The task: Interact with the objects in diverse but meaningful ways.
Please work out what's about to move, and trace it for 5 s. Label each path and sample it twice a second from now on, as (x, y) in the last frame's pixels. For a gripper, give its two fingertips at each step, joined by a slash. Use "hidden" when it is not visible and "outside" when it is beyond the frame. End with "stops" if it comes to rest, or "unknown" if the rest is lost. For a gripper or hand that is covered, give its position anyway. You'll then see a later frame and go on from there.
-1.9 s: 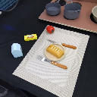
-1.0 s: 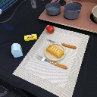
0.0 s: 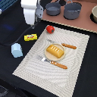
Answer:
yellow butter box: (31, 37) (31, 37) (31, 37) (31, 37) (31, 37) (35, 35) (37, 35) (36, 40) (31, 47) hidden hidden
gripper: (32, 24)/(34, 15) (33, 29)/(33, 20) (34, 34)/(32, 26) (33, 39)/(31, 31) (33, 40)/(31, 33) (34, 37)/(33, 34) (42, 31)/(40, 28) (40, 38)/(39, 35) (33, 46)/(32, 42) (29, 59)/(29, 54) (26, 66)/(27, 61)

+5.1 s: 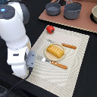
light blue milk carton: hidden (16, 50) (16, 50) (16, 50) (16, 50) (16, 50) (16, 50) (16, 50) (18, 48) (21, 46) (33, 38)
gripper: (26, 66)/(27, 60) (31, 61)/(31, 51) (28, 57)/(26, 46) (18, 49)/(19, 38) (14, 49)/(17, 38) (16, 49)/(18, 38) (16, 51)/(18, 40) (13, 53)/(16, 41) (12, 52)/(14, 44) (15, 50)/(16, 43) (32, 36)/(31, 30)

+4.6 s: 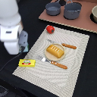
light blue milk carton: (22, 45) (36, 36) (45, 31) (46, 32) (43, 35) (42, 38) (43, 40) stops
gripper: (18, 47)/(19, 41) (35, 34)/(34, 29) (46, 30)/(44, 25) (43, 33)/(41, 27) (40, 36)/(39, 30) (39, 39)/(37, 33) (41, 37)/(38, 28) (50, 23)/(45, 15) (49, 22)/(48, 14) (45, 22)/(51, 15) (45, 21)/(53, 14)

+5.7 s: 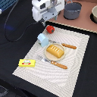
red toy tomato: (50, 30) (50, 30) (50, 30) (50, 30) (50, 30) (50, 30) (51, 30) (51, 30) (51, 30) (52, 29) (53, 26)
gripper: (44, 22)/(54, 17) (45, 22)/(56, 19) (44, 24)/(56, 21) (44, 24)/(55, 21) (44, 25)/(55, 22) (45, 28)/(56, 25) (46, 29)/(57, 26) (46, 29)/(56, 26) (46, 30)/(56, 28) (48, 29)/(55, 28) (49, 27)/(56, 25)

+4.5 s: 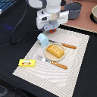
red toy tomato: (52, 29) (53, 26) (51, 30) (50, 38) (45, 50) (42, 62) (46, 69) (49, 72) (50, 72) stops
gripper: (48, 29)/(55, 28) (49, 27)/(56, 25) (46, 31)/(54, 29) (45, 38)/(54, 37) (40, 50)/(49, 49) (37, 62)/(46, 62) (41, 69)/(50, 69) (43, 71)/(56, 71) (47, 63)/(64, 61) (56, 57)/(69, 49) (57, 56)/(67, 46)

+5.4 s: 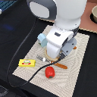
golden toy bread loaf: (55, 51) (55, 51) (55, 51) (55, 51) (55, 51) (59, 46) (64, 36) (64, 32) (64, 33) (64, 34) (64, 34)
gripper: (58, 53)/(66, 43) (57, 54)/(65, 43) (54, 53)/(62, 43) (52, 53)/(60, 44) (53, 53)/(58, 47) (58, 49)/(62, 44) (64, 35)/(68, 29) (65, 31)/(67, 26) (65, 31)/(67, 25) (66, 26)/(69, 18) (61, 21)/(64, 13)

